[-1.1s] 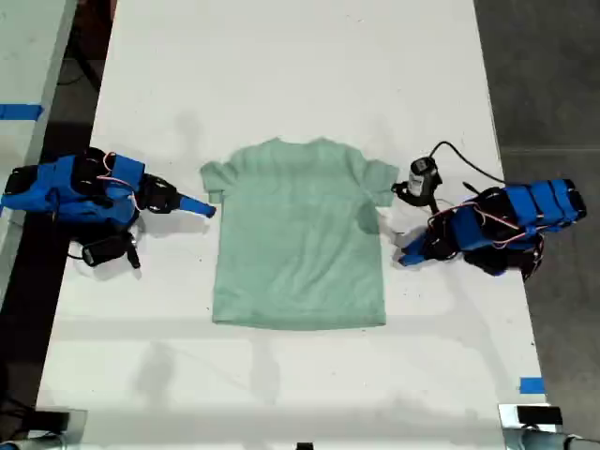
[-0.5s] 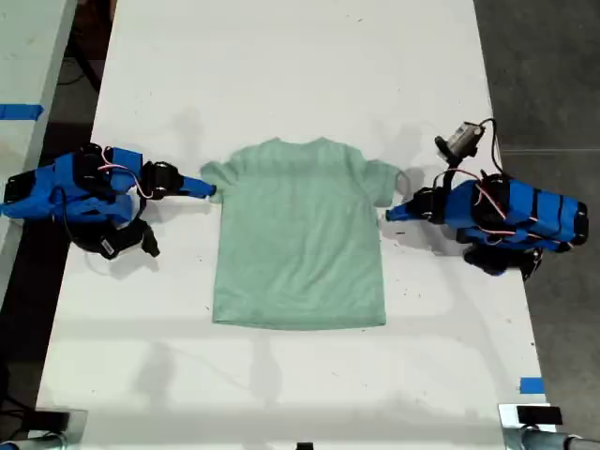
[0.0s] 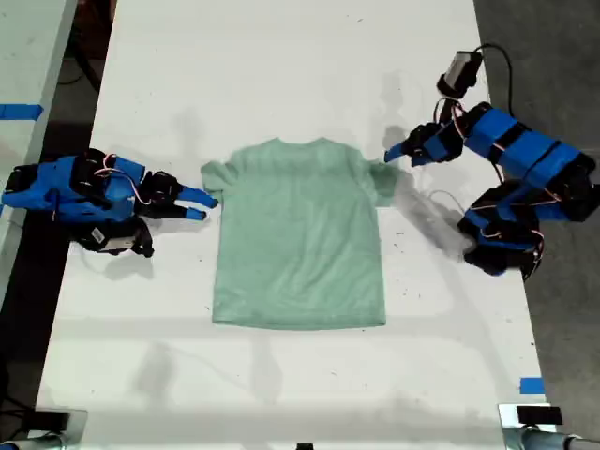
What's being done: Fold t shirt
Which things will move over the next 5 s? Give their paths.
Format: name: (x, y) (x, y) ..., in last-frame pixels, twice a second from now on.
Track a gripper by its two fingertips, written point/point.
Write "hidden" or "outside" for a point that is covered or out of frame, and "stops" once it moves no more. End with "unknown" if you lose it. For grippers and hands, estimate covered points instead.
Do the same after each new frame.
robot's left gripper: (208, 220)/(214, 213) (206, 219)/(206, 219) (207, 217)/(207, 217) (207, 216)/(207, 216) (213, 201)/(213, 201) (204, 154)/(204, 154) (207, 158)/(207, 158) (207, 159)/(207, 159) (207, 159)/(207, 159) (211, 162)/(211, 162) (203, 144)/(203, 144)
robot's right gripper: (407, 158)/(425, 164) (393, 165)/(397, 166) (355, 137)/(357, 138) (328, 164)/(341, 164) (392, 184)/(393, 184) (401, 204)/(402, 204) (401, 204)/(402, 204) (399, 200)/(401, 200) (403, 204)/(405, 205) stops

